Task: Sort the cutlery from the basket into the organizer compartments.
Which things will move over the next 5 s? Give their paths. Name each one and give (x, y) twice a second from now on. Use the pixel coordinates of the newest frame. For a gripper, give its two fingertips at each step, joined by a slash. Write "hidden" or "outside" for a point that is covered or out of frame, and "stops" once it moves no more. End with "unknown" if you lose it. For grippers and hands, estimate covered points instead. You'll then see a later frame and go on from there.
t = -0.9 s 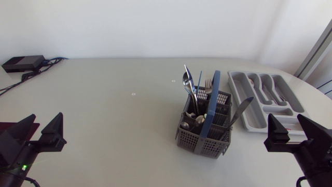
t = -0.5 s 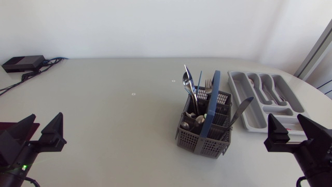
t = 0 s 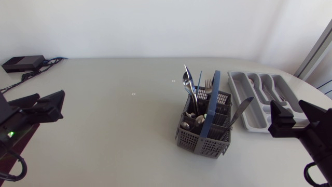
gray cutlery basket with blue handle: (204, 120) (204, 120) (204, 120) (201, 120) (188, 119) (187, 119) (183, 121) (180, 121) (178, 122) (173, 121) (163, 115)
steel table knife: (235, 118) (235, 118) (235, 118) (228, 118) (202, 117) (199, 118) (188, 120) (181, 122) (175, 123) (166, 124) (148, 115)
robot's left gripper: (43, 99)/(70, 96) (83, 109)/(105, 117) (110, 114)/(121, 122) (117, 122)/(118, 122) (120, 123)/(120, 123) (150, 147)/(150, 148) (155, 140)/(155, 140) (139, 126)/(139, 126) (139, 125)/(139, 125) (141, 126)/(141, 127) (134, 113)/(134, 113)
robot's right gripper: (269, 101)/(299, 102) (258, 108)/(283, 110) (246, 132)/(262, 127) (223, 136)/(224, 135) (204, 131)/(204, 131) (236, 113)/(236, 113) (222, 106)/(222, 106) (201, 117)/(201, 117) (219, 107)/(219, 107) (209, 121)/(209, 121) (196, 119)/(196, 119)

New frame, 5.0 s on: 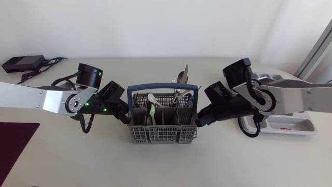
steel table knife: (148, 115) (148, 110) (148, 110) (148, 110) (148, 110) (148, 110) (148, 110) (147, 106) (135, 87) (140, 77) (158, 75)
robot's left gripper: (134, 113)/(134, 113) (135, 109)/(135, 109) (134, 109)/(134, 109) (121, 112)/(122, 113) (139, 119)/(141, 124) (145, 119)/(149, 124) (150, 115)/(152, 119) (152, 112)/(152, 112) (140, 99)/(141, 99) (145, 77)/(145, 77) (169, 80)/(169, 80)
robot's right gripper: (196, 119)/(196, 119) (194, 110)/(194, 110) (196, 111)/(197, 111) (202, 116)/(212, 111) (204, 122)/(217, 114) (203, 124)/(216, 115) (201, 125)/(214, 116) (200, 126)/(213, 117) (197, 130)/(209, 119) (188, 115)/(201, 101) (172, 112)/(184, 99)

